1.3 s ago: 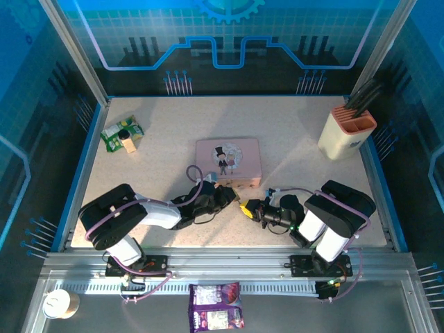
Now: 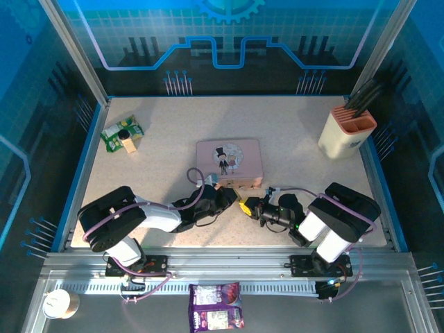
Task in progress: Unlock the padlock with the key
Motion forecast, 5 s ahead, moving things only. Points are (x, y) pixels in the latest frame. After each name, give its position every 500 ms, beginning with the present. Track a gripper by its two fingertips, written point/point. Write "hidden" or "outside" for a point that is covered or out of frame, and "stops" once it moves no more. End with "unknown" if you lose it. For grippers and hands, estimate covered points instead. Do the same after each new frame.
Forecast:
brass padlock: (235, 194) (232, 196) (228, 194) (226, 194) (226, 194) (227, 195) (227, 196) (226, 195) (229, 195) stops
small metal key: (240, 201) (238, 203) (233, 202) (230, 201) (230, 201) (231, 202) (231, 202) (230, 202) (234, 202) stops
robot's left gripper: (236, 195)/(237, 194) (233, 196)/(234, 195) (225, 193)/(226, 192) (224, 193)/(225, 192) (225, 193)/(226, 192) (226, 196)/(228, 195) (227, 196)/(228, 195) (226, 196)/(228, 195) (229, 193)/(230, 191) (232, 196)/(233, 195) (231, 197)/(235, 193)
robot's right gripper: (241, 202)/(241, 203) (246, 197)/(248, 205) (246, 203)/(249, 208) (236, 201)/(242, 199) (237, 217)/(243, 209) (232, 209)/(235, 205) (232, 207)/(235, 203) (232, 204)/(233, 203) (236, 200)/(236, 199) (238, 203)/(238, 203) (237, 204)/(238, 204)

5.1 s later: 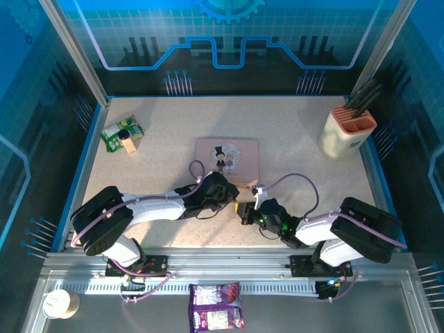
robot's left gripper: (231, 197)/(237, 192) (220, 196)/(231, 187) (191, 184)/(206, 174) (179, 172)/(199, 164) (189, 169)/(208, 162) (190, 172)/(209, 165) (190, 172)/(209, 165) (191, 174)/(209, 166) (193, 179)/(211, 170) (204, 187)/(222, 178) (209, 188)/(227, 179)
robot's right gripper: (238, 204)/(238, 204) (239, 206)/(240, 206) (242, 206)/(248, 205) (239, 200)/(249, 199) (235, 201)/(245, 200) (232, 200)/(243, 199) (228, 195)/(236, 194) (227, 195)/(232, 194) (231, 196)/(235, 197) (238, 194)/(240, 195) (240, 192)/(241, 192)

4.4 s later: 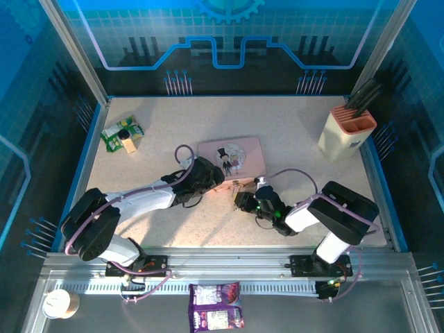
pink tin box: (232, 164) (235, 163) (237, 162) (239, 160) stops
brass padlock: (237, 195) (240, 194) (243, 192) (248, 189) (250, 186) (253, 183) (259, 177) (265, 182) (266, 194) (268, 207) (267, 207)
small metal key: (235, 208) (237, 205) (239, 203) (242, 199) (243, 194) (246, 190) (253, 185) (261, 191) (267, 205) (273, 219) (273, 219)
robot's left gripper: (201, 185)/(218, 175) (209, 188)/(226, 179) (210, 189)/(228, 180) (214, 187)/(231, 178) (216, 186)/(233, 176) (216, 185)/(233, 174) (216, 185)/(232, 174) (201, 174)/(222, 167) (176, 187)/(198, 185) (172, 188)/(195, 186) (170, 187)/(193, 185)
robot's right gripper: (237, 196)/(240, 197) (240, 192)/(241, 193) (243, 189)/(244, 190) (249, 186)/(249, 187) (252, 181)/(252, 182) (255, 178)/(256, 179) (261, 173)/(262, 174) (269, 168)/(270, 168) (270, 188)/(272, 188) (267, 206)/(269, 206) (267, 208)/(269, 208)

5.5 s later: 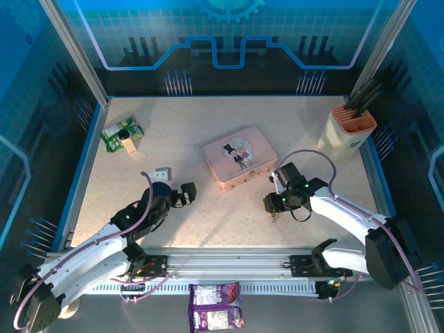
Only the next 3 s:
robot's left gripper: (167, 186)/(190, 184) (147, 173)/(173, 167) (125, 166)/(151, 159) (141, 162)/(164, 161) (141, 154)/(164, 153) stops
robot's right gripper: (268, 206)/(277, 204) (276, 179)/(299, 176) (294, 167)/(321, 166) (291, 159)/(316, 157) (290, 153)/(314, 151) stops

